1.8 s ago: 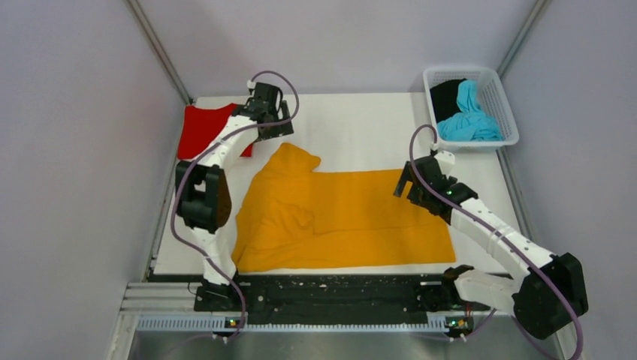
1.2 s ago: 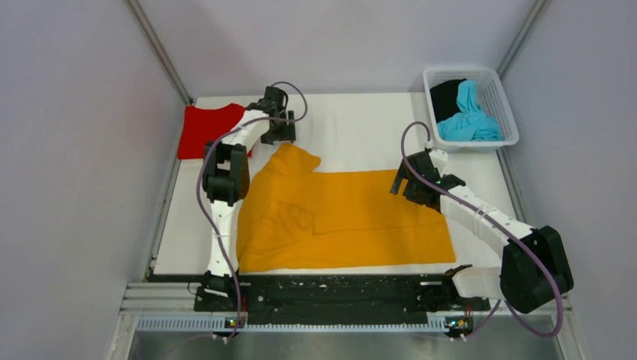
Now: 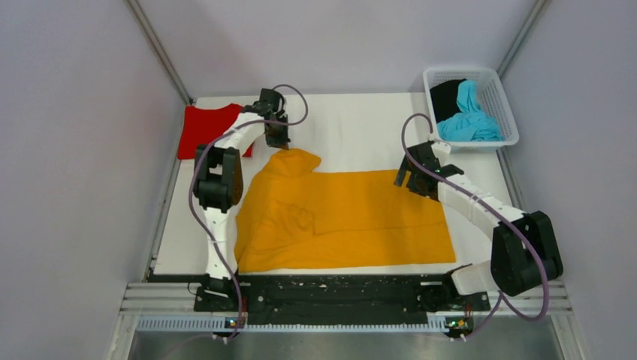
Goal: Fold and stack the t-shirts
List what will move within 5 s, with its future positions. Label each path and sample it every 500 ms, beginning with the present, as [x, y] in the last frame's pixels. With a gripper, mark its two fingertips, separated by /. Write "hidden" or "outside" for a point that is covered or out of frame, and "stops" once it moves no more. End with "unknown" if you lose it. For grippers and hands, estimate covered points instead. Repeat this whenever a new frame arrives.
orange t-shirt: [338, 216] [338, 217] [338, 217] [338, 217] [339, 218] [342, 222] [343, 228] [343, 233] stops
robot's left gripper: [287, 148]/[287, 148] [286, 158]/[286, 158] [287, 157]/[287, 157] [286, 157]/[286, 157] [285, 161]/[285, 161] [277, 181]/[277, 181] [270, 200]/[270, 200] [265, 216]/[265, 216] [261, 231]/[264, 229] [251, 240]/[273, 225] [279, 223]/[298, 206]
robot's right gripper: [404, 182]/[432, 192] [405, 155]/[428, 163] [411, 161]/[431, 168] [426, 170]/[430, 172] [427, 170]/[427, 171] [428, 179]/[428, 179] [434, 185]/[434, 186] [434, 196]/[434, 196] [433, 212]/[437, 213] [426, 205]/[455, 218] [385, 208]/[412, 213]

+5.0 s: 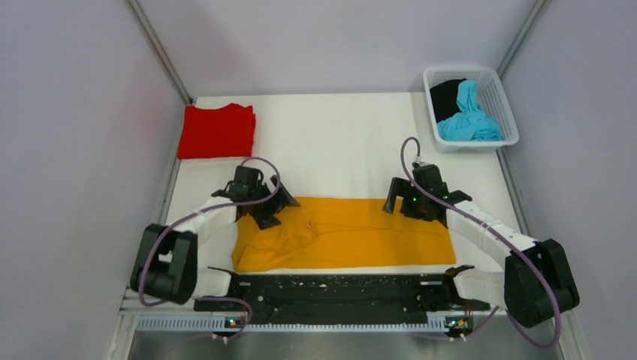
orange t-shirt: [343, 234] [349, 203] [344, 197] [339, 195] [339, 194] [339, 194] [339, 193] [337, 187] stops
robot's left gripper: [281, 222]/[299, 205] [314, 152]/[329, 136] [366, 119]/[375, 104] [361, 113]/[372, 100] [333, 90]/[352, 80] [291, 226]/[315, 221] [271, 241]/[294, 230] [265, 244]/[289, 232] [279, 251]/[301, 242] [294, 261]/[308, 257] [299, 265]/[302, 264]
robot's right gripper: [384, 208]/[410, 214] [369, 218]/[394, 220] [327, 240]/[346, 237] [329, 235]/[349, 230] [355, 238]/[378, 235] [357, 227]/[384, 223] [327, 187]/[354, 184] [324, 175]/[350, 173] [328, 176]/[355, 172] [349, 232]/[376, 231] [345, 248]/[370, 247]

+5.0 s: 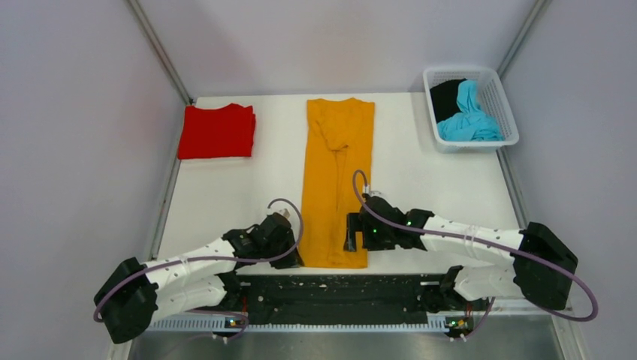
orange t-shirt: [337, 183] [337, 183] [338, 185] [338, 187] [340, 169] [339, 160] stops
robot's left gripper: [299, 265]/[303, 264] [302, 264]/[302, 264] [299, 265]/[299, 265] [304, 266]/[304, 266] [320, 210]/[320, 210] [315, 164]/[315, 164] [316, 154]/[316, 154] [312, 158]/[325, 154] [297, 163]/[319, 155] [292, 204]/[313, 194] [301, 206]/[311, 201]
robot's right gripper: [345, 247]/[370, 246] [354, 259]/[370, 258] [365, 264]/[365, 264] [365, 267]/[365, 267] [361, 219]/[362, 219] [365, 182]/[365, 182] [365, 167]/[366, 167] [362, 163]/[370, 165] [359, 163]/[384, 170] [364, 201]/[388, 209] [361, 198]/[384, 207]

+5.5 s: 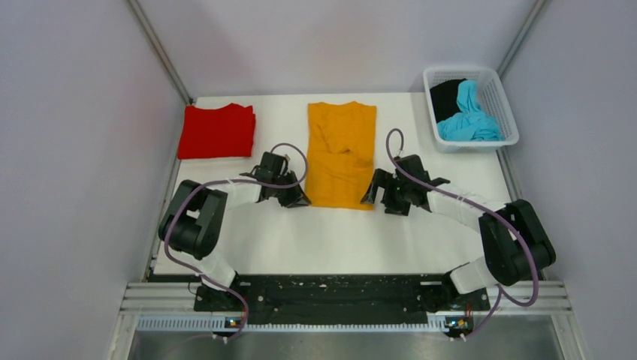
orange t-shirt: [340, 156] [340, 156] [340, 156] [338, 164] [337, 192] [337, 189] [338, 185] [338, 181] stops
robot's left gripper: [308, 204]/[310, 203] [310, 203]/[310, 203] [310, 204]/[310, 204] [306, 214]/[306, 214] [298, 233]/[298, 233] [294, 204]/[294, 204] [299, 166]/[299, 166] [304, 151]/[304, 151] [306, 149]/[308, 148] [297, 149]/[317, 137] [293, 168]/[315, 161]
robot's right gripper: [361, 202]/[384, 210] [364, 201]/[378, 208] [366, 203]/[372, 207] [369, 215]/[369, 215] [374, 238]/[375, 238] [375, 204]/[376, 204] [377, 170]/[378, 170] [375, 161]/[375, 161] [370, 155]/[373, 156] [362, 145]/[384, 154] [365, 172]/[384, 178]

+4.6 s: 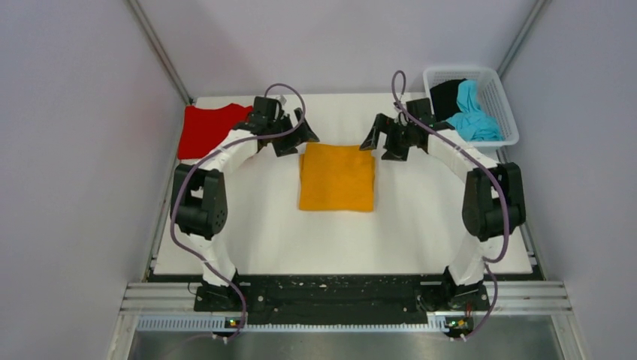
orange t-shirt: [336, 178] [336, 178] [336, 178] [336, 177] [305, 163] [269, 141] [249, 121] [237, 116] [231, 124] [226, 127] [219, 127]
robot's left gripper: [298, 151]/[318, 140] [294, 170]/[315, 163] [304, 172]/[319, 168] [315, 169]/[315, 169] [279, 150]/[279, 150] [247, 117]/[248, 117] [238, 98]/[238, 98] [224, 89]/[224, 89] [208, 103]/[208, 103] [187, 112]/[207, 112] [189, 113]/[216, 107]
robot's right gripper: [361, 149]/[381, 157] [367, 173]/[388, 179] [381, 176]/[405, 181] [388, 178]/[414, 181] [393, 176]/[421, 179] [397, 175]/[424, 177] [397, 174]/[425, 177] [397, 175]/[425, 178] [397, 176]/[425, 179] [398, 178]/[426, 181] [402, 176]/[431, 180]

